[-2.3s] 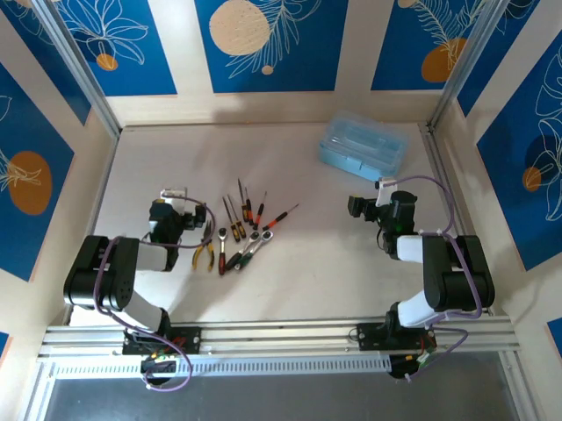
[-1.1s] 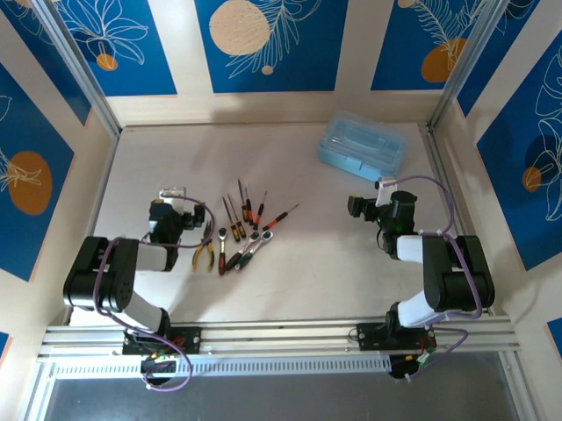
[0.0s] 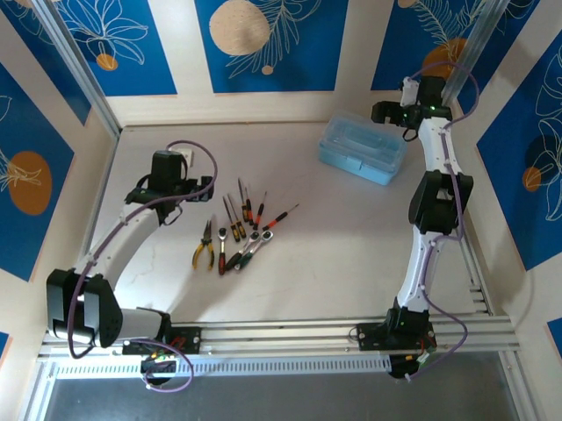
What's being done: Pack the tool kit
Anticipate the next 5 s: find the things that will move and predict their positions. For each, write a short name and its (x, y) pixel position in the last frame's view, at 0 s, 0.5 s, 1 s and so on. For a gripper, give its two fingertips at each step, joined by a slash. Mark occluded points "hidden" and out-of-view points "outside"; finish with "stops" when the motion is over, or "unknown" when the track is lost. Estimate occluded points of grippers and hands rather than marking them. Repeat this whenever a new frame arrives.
blue toolbox with clear lid: (363, 147) (363, 147) (347, 168) (339, 179) (339, 179) (342, 187) (338, 199) (334, 203) stops
robot's left gripper: (174, 182)/(206, 184) (179, 185)/(211, 188) (195, 184)/(226, 189) (239, 175)/(266, 183) (265, 180)/(290, 188) (263, 186)/(288, 194) (261, 178)/(287, 187) stops
robot's right gripper: (375, 114)/(401, 116) (366, 124)/(390, 125) (355, 156)/(381, 159) (342, 170)/(369, 172) (337, 161)/(356, 159) (343, 172)/(360, 173) (351, 187)/(360, 196) (349, 192)/(354, 202) (350, 191)/(356, 203) (352, 192)/(361, 205) (356, 188)/(368, 203)

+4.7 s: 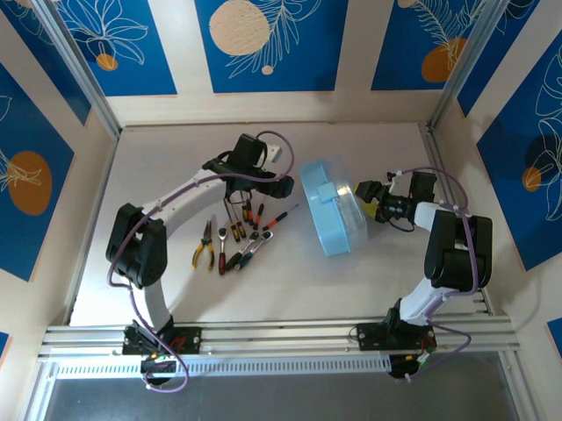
robot's left gripper: (262, 177)/(288, 187) (264, 181)/(290, 189) (290, 178)/(312, 175) (313, 192)/(333, 184) (315, 198)/(336, 188) (314, 194)/(338, 186) (311, 197)/(336, 190) (312, 196)/(337, 189) (318, 193)/(342, 184) (324, 190)/(346, 183) (331, 192)/(349, 185)
robot's right gripper: (352, 192)/(362, 206) (362, 183)/(376, 197) (342, 192)/(359, 198) (345, 203)/(357, 206) (343, 203)/(353, 206) (342, 204)/(351, 207) (341, 204)/(350, 207) (342, 204)/(351, 207) (341, 203)/(351, 205) (345, 202)/(355, 205) (349, 202)/(358, 205)

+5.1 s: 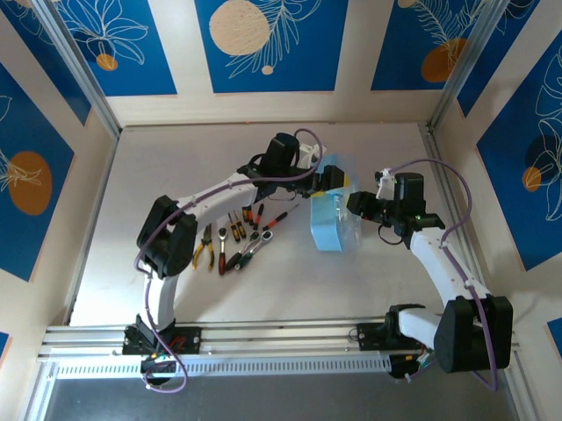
blue toolbox with clear lid: (335, 203) (333, 202) (339, 202) (340, 201) (339, 201) (340, 200) (343, 197) (344, 189) (339, 184) stops
robot's left gripper: (330, 193)/(348, 187) (317, 193)/(332, 188) (313, 203)/(329, 196) (302, 198)/(322, 194) (276, 181)/(300, 182) (271, 190)/(296, 191) (272, 190)/(297, 191) (282, 181)/(305, 183) (293, 184)/(315, 185) (298, 185)/(320, 185) (300, 187)/(321, 187)
robot's right gripper: (349, 202)/(358, 204) (339, 198)/(350, 200) (340, 191)/(351, 193) (350, 181)/(377, 184) (338, 191)/(366, 191) (341, 192)/(362, 192) (351, 189)/(370, 194) (361, 180)/(373, 188) (358, 177)/(368, 185) stops

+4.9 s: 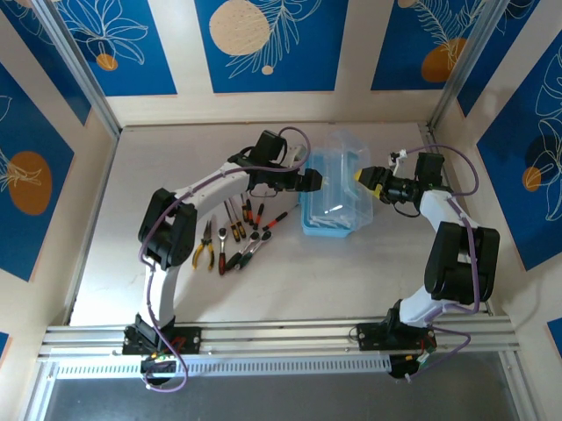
robot's left gripper: (300, 187)/(321, 187) (300, 187)/(322, 186) (302, 188)/(323, 187) (305, 186)/(326, 185) (305, 186)/(326, 185) (305, 187)/(326, 186) (305, 187)/(326, 186) (302, 185)/(323, 184) (279, 193)/(302, 192) (282, 198)/(304, 197) (284, 195)/(306, 193)
robot's right gripper: (356, 178)/(366, 186) (353, 175)/(365, 185) (351, 173)/(370, 184) (343, 173)/(370, 174) (333, 197)/(364, 185) (333, 207)/(363, 192) (334, 209)/(363, 193) (343, 204)/(365, 192) stops

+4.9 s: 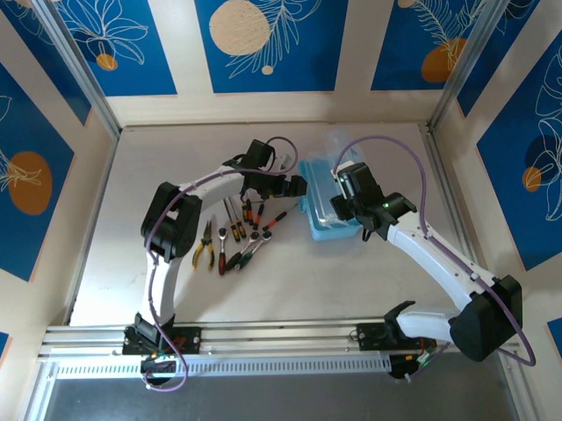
blue toolbox with clear lid: (335, 187) (336, 187) (343, 186) (351, 189) (355, 190) stops
yellow-handled pliers: (205, 246) (205, 246) (205, 246) (205, 246) (205, 246) (204, 246) (203, 245) (202, 243) (218, 219) (245, 179) (262, 170)
robot's left gripper: (284, 195)/(305, 193) (284, 196)/(307, 194) (285, 196)/(307, 194) (286, 196)/(309, 195) (279, 189)/(303, 189) (221, 212)/(249, 216) (187, 246)/(205, 243) (190, 258)/(200, 257) (194, 253)/(194, 253) (224, 184)/(225, 184) (267, 188)/(267, 188)
robot's right gripper: (343, 201)/(365, 190) (344, 201)/(366, 189) (364, 190)/(388, 182) (387, 188)/(414, 185) (360, 190)/(395, 182) (320, 197)/(350, 184) (308, 202)/(335, 189) (303, 200)/(331, 187) (302, 198)/(330, 186) (275, 189)/(295, 177) (268, 180)/(280, 175)

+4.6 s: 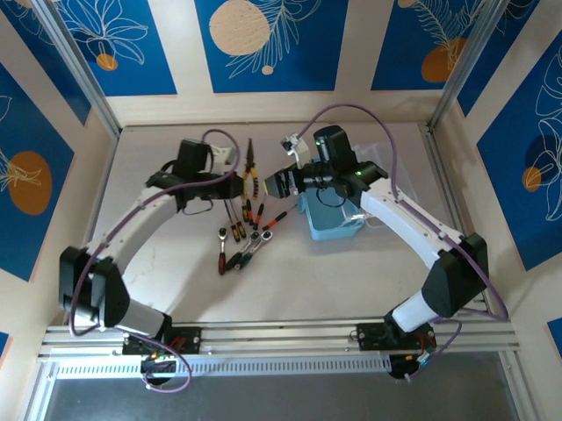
yellow-handled pliers: (250, 171) (265, 169) (281, 168) (319, 175) (318, 187) (317, 194) (318, 197) stops
red-handled ratchet wrench: (222, 252) (222, 252) (222, 252) (222, 252) (222, 252) (222, 252) (222, 252) (222, 251) (221, 251) (224, 238) (229, 221)
robot's left gripper: (244, 187)/(244, 187) (269, 185)/(269, 185) (267, 183)/(277, 183) (216, 181)/(243, 180) (213, 198)/(240, 196) (214, 200)/(240, 198) (211, 210)/(236, 208) (210, 233)/(224, 232) (216, 242)/(225, 242) (218, 242)/(219, 242) (231, 211)/(232, 211)
robot's right gripper: (265, 184)/(282, 174) (270, 180)/(282, 175) (283, 178)/(284, 177) (333, 182)/(335, 182) (321, 201)/(323, 201) (319, 199)/(321, 199) (309, 192)/(323, 188) (295, 190)/(323, 180) (295, 199)/(323, 189) (295, 200)/(323, 190) (292, 197)/(318, 188)

